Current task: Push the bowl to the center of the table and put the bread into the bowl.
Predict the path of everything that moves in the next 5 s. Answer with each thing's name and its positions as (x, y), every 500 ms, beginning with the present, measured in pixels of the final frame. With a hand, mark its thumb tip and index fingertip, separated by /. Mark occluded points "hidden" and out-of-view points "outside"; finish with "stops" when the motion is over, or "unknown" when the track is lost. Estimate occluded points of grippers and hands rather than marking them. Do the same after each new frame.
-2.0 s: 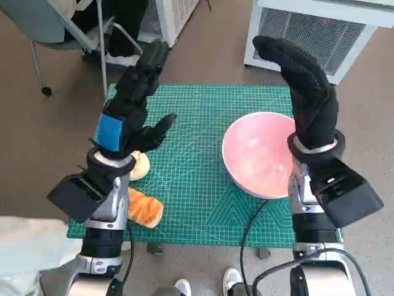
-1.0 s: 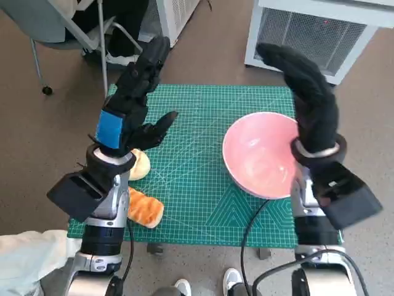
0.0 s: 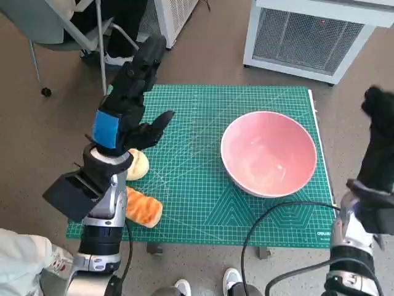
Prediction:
pink bowl: (270, 155) (270, 155) (260, 152) (246, 148) (234, 146) (222, 144) stops
left robot hand: (172, 112)/(162, 37) (172, 111)/(160, 37) (167, 112)/(155, 37) (161, 113)/(148, 38) (156, 114)/(141, 39) (150, 116)/(133, 41) (141, 149)/(135, 78) (133, 181)/(141, 117) (130, 211)/(151, 155) (129, 234)/(161, 186) (137, 230)/(166, 186)
right robot hand: (393, 114)/(369, 91) (368, 129)/(338, 112) (344, 126)/(314, 114) (323, 112)/(297, 104) (311, 103)/(284, 97) (299, 94)/(271, 89) (324, 74)/(282, 57) (340, 67)/(286, 38) (342, 78)/(277, 42) (343, 87)/(270, 45) (343, 87)/(270, 45)

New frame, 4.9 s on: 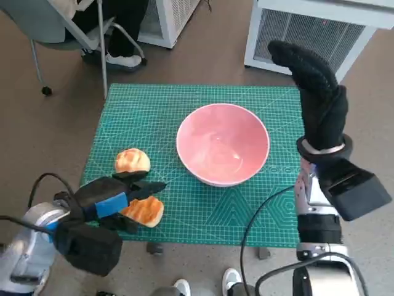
oblong striped bread: (137, 207) (137, 207) (136, 208) (135, 201) (151, 155) (186, 129) (217, 116) (220, 126) (222, 135) (217, 144) (219, 148)
left robot hand: (137, 230)/(165, 184) (139, 228)/(166, 191) (136, 226)/(160, 198) (136, 219)/(161, 191) (153, 176)/(179, 140) (189, 150)/(215, 116) (216, 136)/(242, 102) (198, 137)/(225, 94) (179, 138)/(208, 85) (149, 142)/(173, 85) (125, 150)/(143, 96)
right robot hand: (343, 87)/(270, 45) (342, 89)/(270, 47) (342, 89)/(269, 47) (340, 90)/(268, 48) (340, 90)/(268, 49) (340, 92)/(268, 50) (340, 93)/(268, 51) (344, 95)/(271, 50) stops

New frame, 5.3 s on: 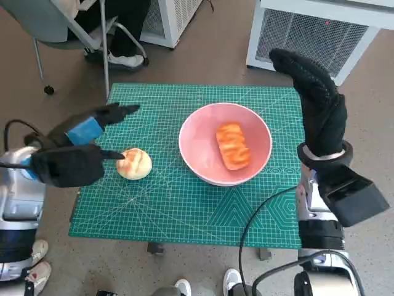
round bread bun: (132, 164) (132, 164) (132, 164) (131, 162) (133, 149) (163, 132) (201, 113) (203, 134) (205, 155) stops
left robot hand: (124, 156)/(139, 107) (131, 170)/(148, 128) (132, 173)/(150, 143) (133, 172)/(148, 150) (132, 162)/(149, 139) (162, 146)/(181, 121) (199, 130)/(220, 103) (208, 130)/(231, 87) (217, 129)/(241, 72) (209, 104)/(211, 31) (193, 99)/(183, 24)
right robot hand: (342, 96)/(272, 53) (343, 95)/(270, 53) (345, 94)/(272, 52) (346, 94)/(272, 51) (347, 93)/(272, 50) (343, 94)/(269, 52) (339, 96)/(266, 56) (347, 95)/(271, 51) (356, 94)/(277, 46) (361, 86)/(278, 37) (365, 75)/(275, 25)

